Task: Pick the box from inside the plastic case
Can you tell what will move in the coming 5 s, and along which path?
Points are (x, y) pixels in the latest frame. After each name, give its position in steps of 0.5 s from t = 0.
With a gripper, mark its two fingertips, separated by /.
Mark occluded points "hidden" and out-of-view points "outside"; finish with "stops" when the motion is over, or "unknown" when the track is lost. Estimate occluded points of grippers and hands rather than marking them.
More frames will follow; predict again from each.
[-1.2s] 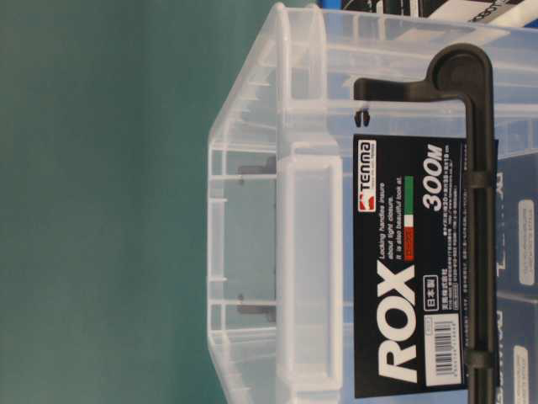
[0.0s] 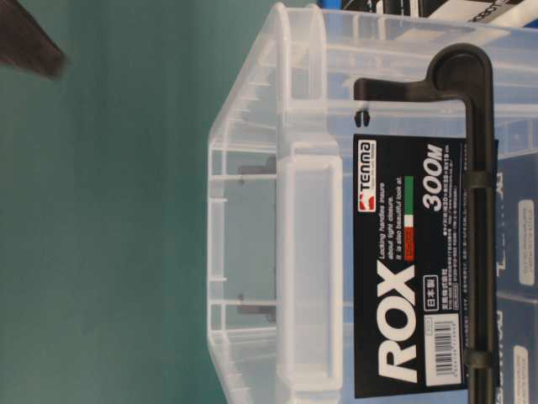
small black box with white label: (514, 224) (514, 224) (514, 224) (514, 224) (514, 224) (513, 225) (510, 228) (511, 228) (504, 231) hidden (94, 131)
small black box with oblong sticker: (514, 360) (514, 360) (514, 360) (514, 360) (514, 360) (514, 360) (514, 359) (513, 357) (513, 350) (513, 343) (513, 343)
black robot gripper: (62, 67)/(55, 61) (159, 136)/(147, 120) (257, 204)/(239, 179) (380, 228)/(333, 204) (445, 229)/(394, 209) (477, 233)/(431, 215) (472, 230)/(438, 217) (475, 232)/(449, 221) (442, 236)/(421, 225) (252, 210)/(234, 179) (86, 123)/(71, 88)

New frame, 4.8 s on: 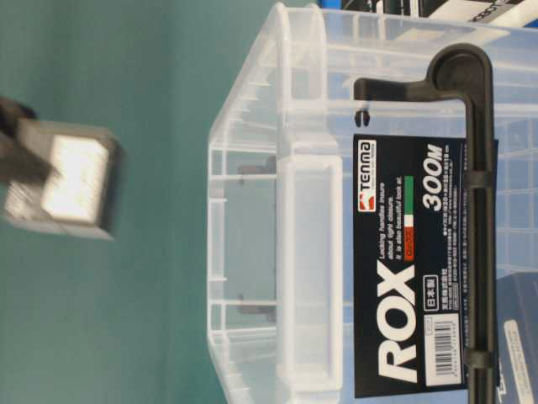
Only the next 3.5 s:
small black box with white label: (61, 178) (141, 63) (258, 20) (319, 19) (326, 19) stops
black robot gripper: (55, 175)/(36, 118) (128, 48)/(121, 46) (244, 1)/(240, 21) (302, 0)/(295, 14) (307, 0)/(295, 6) outside outside outside

